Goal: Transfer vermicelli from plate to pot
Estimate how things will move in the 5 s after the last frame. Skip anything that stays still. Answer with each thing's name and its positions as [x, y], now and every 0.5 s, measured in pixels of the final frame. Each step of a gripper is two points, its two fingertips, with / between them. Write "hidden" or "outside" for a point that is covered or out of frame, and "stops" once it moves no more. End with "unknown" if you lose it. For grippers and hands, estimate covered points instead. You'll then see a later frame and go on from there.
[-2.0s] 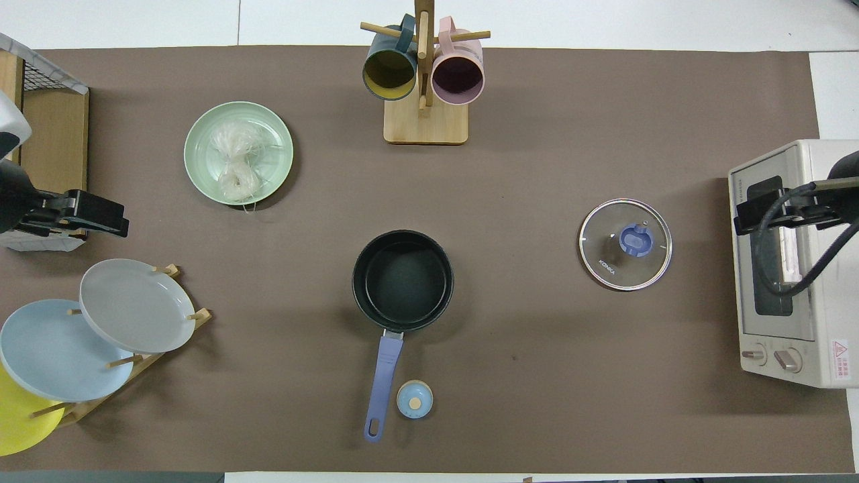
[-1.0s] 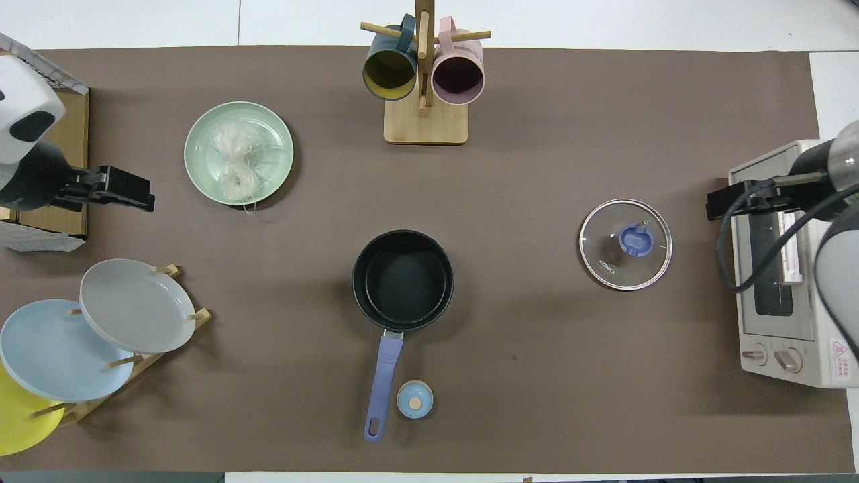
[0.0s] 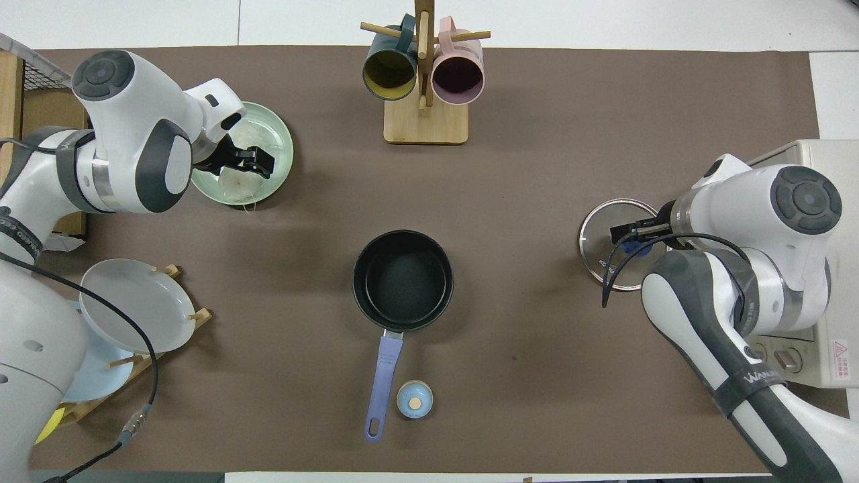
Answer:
white vermicelli bundle: [239, 160] [239, 160] [239, 160] [240, 170] [324, 235] [409, 293] [408, 291] [404, 287] [401, 284] [401, 284] hidden
glass lid with blue knob: [625, 244] [625, 244] [625, 244] [625, 244] [625, 243] [627, 235] [619, 229] [595, 233] [519, 252] [429, 276] [419, 274]
robot's left gripper: [263, 169]/[218, 166] [256, 165]/[213, 158] [238, 158]/[226, 156] [231, 158]/[217, 158] [333, 246]/[317, 247] [410, 299]/[396, 300] [408, 289]/[396, 290] [407, 277]/[376, 278] [263, 203]/[204, 207] [164, 212]/[94, 217] [148, 241]/[73, 244]
robot's right gripper: [668, 226]/[619, 235] [661, 227]/[615, 240] [657, 229]/[612, 245] [650, 231]/[612, 244] [646, 233]/[615, 243] [650, 221]/[618, 233] [650, 212]/[616, 225] [620, 216]/[584, 228] [556, 229]/[518, 237] [440, 271]/[401, 275] [431, 270]/[394, 273]

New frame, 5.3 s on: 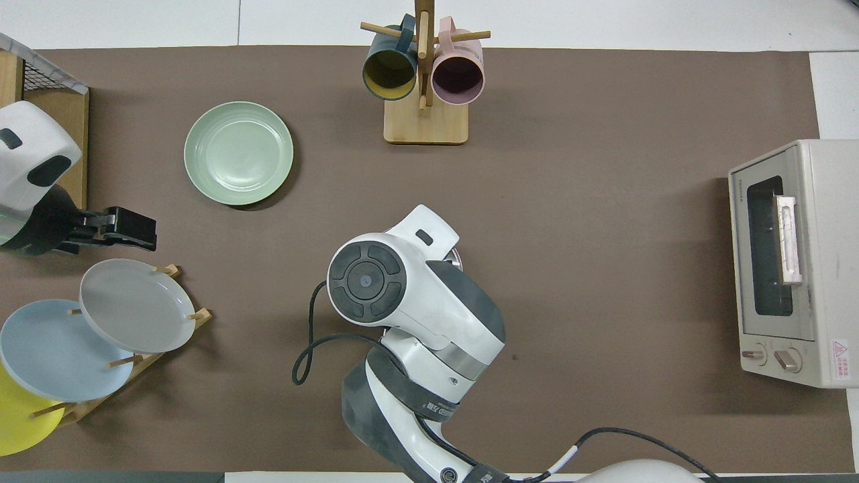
robot's left gripper: [146, 238]/[72, 242] [131, 230]/[55, 235] [139, 232]/[65, 237] stops
robot's right gripper: [429, 269]/[393, 271] [427, 273]/[390, 274] [422, 273]/[386, 274] [431, 271]/[382, 272] [513, 227]/[454, 226] [686, 207]/[615, 216] [796, 218]/[720, 228] [822, 222]/[746, 229] [833, 230]/[757, 235] [853, 233]/[776, 239] [845, 234]/[770, 239]

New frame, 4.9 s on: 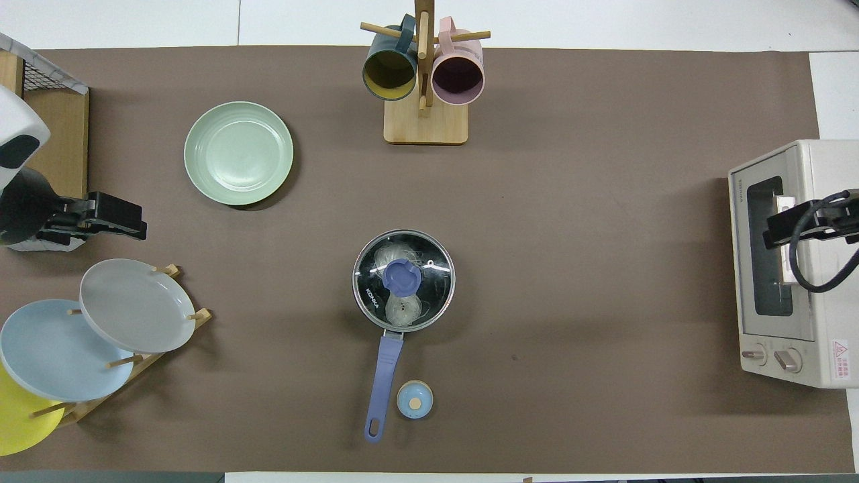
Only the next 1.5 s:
robot's right gripper: [846, 234]/[770, 239] [843, 232]/[767, 238] [841, 230]/[765, 237] [845, 214]/[768, 221]

